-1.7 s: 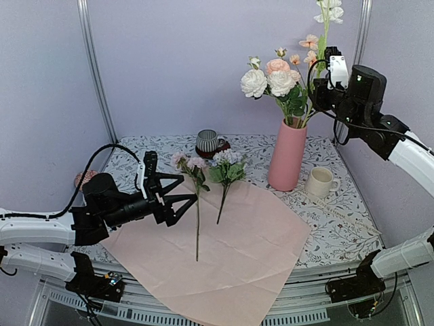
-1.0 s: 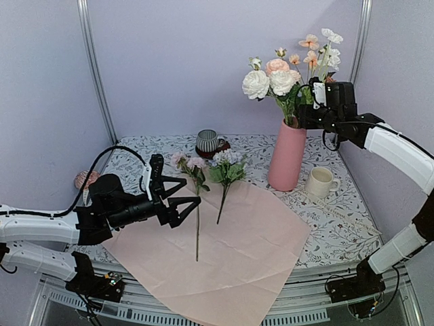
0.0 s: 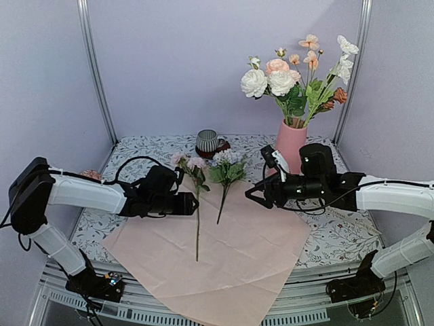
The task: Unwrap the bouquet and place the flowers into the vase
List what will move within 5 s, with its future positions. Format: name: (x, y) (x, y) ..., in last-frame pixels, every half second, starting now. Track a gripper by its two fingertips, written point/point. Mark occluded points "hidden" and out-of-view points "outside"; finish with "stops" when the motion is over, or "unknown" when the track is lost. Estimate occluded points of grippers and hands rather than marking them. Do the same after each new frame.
pink rose stem: (195, 194) (195, 194) (195, 194) (188, 188) (171, 173) (175, 147) (184, 122) (188, 120) (202, 126) (204, 127) (208, 129)
robot's left gripper: (182, 204)/(198, 204) (188, 212)/(200, 212) (194, 214)/(203, 215) (196, 214)/(196, 214) (178, 192)/(178, 192) (173, 184)/(174, 184) (181, 183)/(181, 183) (183, 190)/(183, 190) (191, 200)/(191, 201) stops
robot's right gripper: (247, 193)/(256, 186) (238, 181)/(249, 173) (241, 189)/(253, 181) (241, 187)/(253, 179) (237, 193)/(248, 185) (225, 190)/(234, 179) (210, 191)/(217, 179) (210, 185)/(215, 174) (199, 177)/(202, 167) (198, 182)/(200, 172) (208, 177)/(211, 166)

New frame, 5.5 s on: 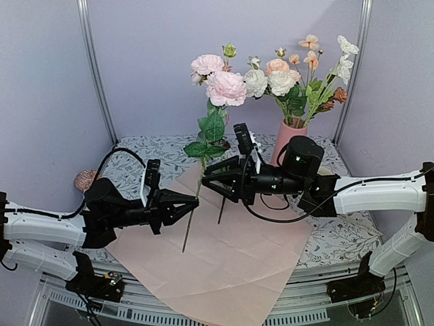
pink rose stem: (212, 130) (244, 123) (275, 115) (311, 103) (354, 81) (375, 59) (344, 51) (337, 52) (331, 53) (321, 70) (307, 92)
robot's left gripper: (198, 201)/(198, 202) (199, 202)/(199, 203) (198, 189)/(200, 213) (193, 183)/(199, 204) (195, 185)/(201, 205) stops
robot's right gripper: (202, 181)/(204, 172) (200, 178)/(200, 174) (221, 167)/(222, 167) (295, 143)/(296, 142) (336, 120)/(338, 120) (348, 93)/(349, 93) (329, 81)/(330, 81) (320, 69)/(322, 69) (318, 68)/(319, 68) (307, 101)/(308, 101) (292, 122)/(308, 121)

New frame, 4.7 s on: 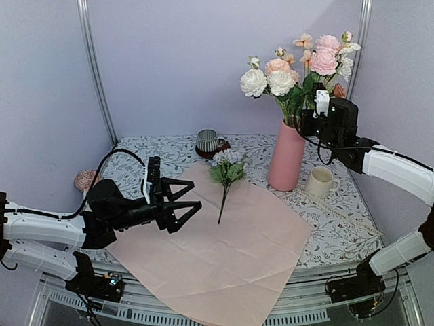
pink rose stem: (315, 86) (299, 97) stops
lavender and white flower bunch: (227, 177) (227, 177) (227, 177) (227, 177) (227, 177) (227, 177) (230, 175) (219, 156) (208, 137) (203, 129) (200, 125)
robot's left gripper: (193, 184)/(201, 204) (198, 185)/(210, 200) (210, 190)/(221, 193) (216, 199)/(227, 201) (215, 205)/(229, 208) (217, 205)/(224, 207) (218, 206)/(219, 206) (208, 187)/(209, 188) (203, 184)/(204, 185) (199, 183)/(199, 184) (198, 184)/(198, 184)
robot's right gripper: (300, 112)/(307, 112) (290, 130)/(308, 129) (284, 168)/(297, 163) (277, 180)/(288, 173) (277, 181)/(288, 174) (278, 180)/(289, 172) (278, 180)/(289, 172) (273, 180)/(283, 172) (241, 186)/(248, 174) (214, 192)/(221, 178) (205, 177)/(212, 164)

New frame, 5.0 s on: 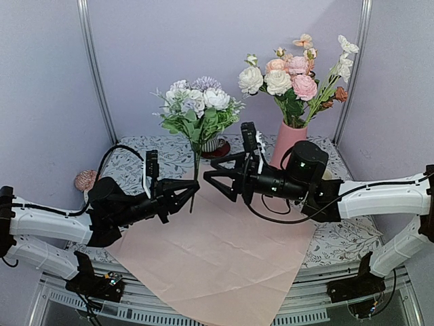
lavender and white flower bunch: (200, 125) (201, 128) (205, 130) (209, 133) (317, 98) (344, 76) (340, 72) (337, 74) (331, 81) (326, 91) (326, 94)
robot's left gripper: (198, 184)/(198, 185) (199, 187)/(199, 188) (203, 192)/(203, 193) (201, 185)/(205, 199) (193, 179)/(200, 197) (194, 180)/(202, 197) (186, 176)/(194, 193) stops
robot's right gripper: (204, 175)/(211, 164) (196, 171)/(200, 165) (194, 172)/(197, 169) (202, 171)/(202, 170) (294, 129)/(295, 129) (329, 100)/(330, 101) (327, 92)/(328, 92) (320, 96)/(321, 96) (311, 101)/(312, 101) (305, 113)/(306, 114) (303, 117)/(309, 117)

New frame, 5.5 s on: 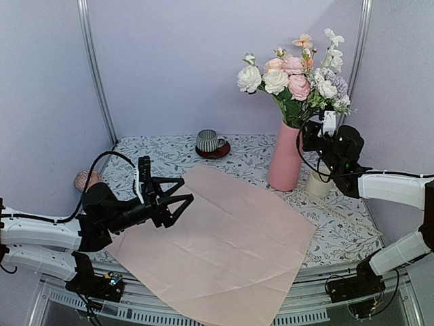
white flower stem: (323, 83) (323, 83) (330, 86) stops
lavender and white flower bunch: (326, 97) (330, 100) (343, 114) (343, 112) (341, 109) (343, 128) (348, 189) (348, 256) stops
robot's left gripper: (183, 181)/(193, 197) (183, 184)/(191, 200) (182, 184)/(191, 200) (182, 184)/(191, 200) (182, 184)/(190, 200) (182, 184)/(190, 199) (183, 185)/(193, 201) (183, 185)/(192, 200) (228, 197)/(237, 212) (288, 238)/(296, 252) (313, 250)/(319, 260)
robot's right gripper: (301, 122)/(308, 122) (299, 140)/(305, 139) (305, 143)/(314, 142) (301, 136)/(310, 134) (302, 135)/(312, 132) (279, 137)/(290, 129) (228, 185)/(235, 169) (238, 191)/(249, 179) (277, 212)/(308, 210) (333, 137)/(359, 154) (335, 107)/(363, 123)

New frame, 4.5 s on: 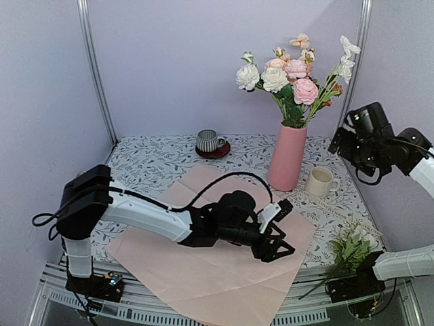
lavender and white flower bunch: (348, 256) (348, 256) (348, 256) (348, 256) (347, 256) (344, 251) (337, 209) (303, 183) (257, 167) (225, 156) (219, 147)
robot's left gripper: (285, 236)/(293, 251) (312, 249)/(319, 259) (323, 269)/(326, 275) (322, 279)/(324, 284) (324, 286)/(324, 287) (314, 279)/(314, 280) (309, 245)/(310, 246) (280, 228)/(280, 228) (239, 213)/(239, 214) (222, 206)/(222, 207) (220, 199)/(221, 199)
robot's right gripper: (332, 141)/(358, 157) (336, 107)/(363, 123) (336, 104)/(363, 120) (336, 103)/(364, 120) (336, 103)/(363, 119) (336, 103)/(363, 119) (332, 103)/(360, 118) (320, 106)/(338, 113) (301, 134)/(317, 135) (284, 149)/(295, 145) (252, 176)/(256, 167)

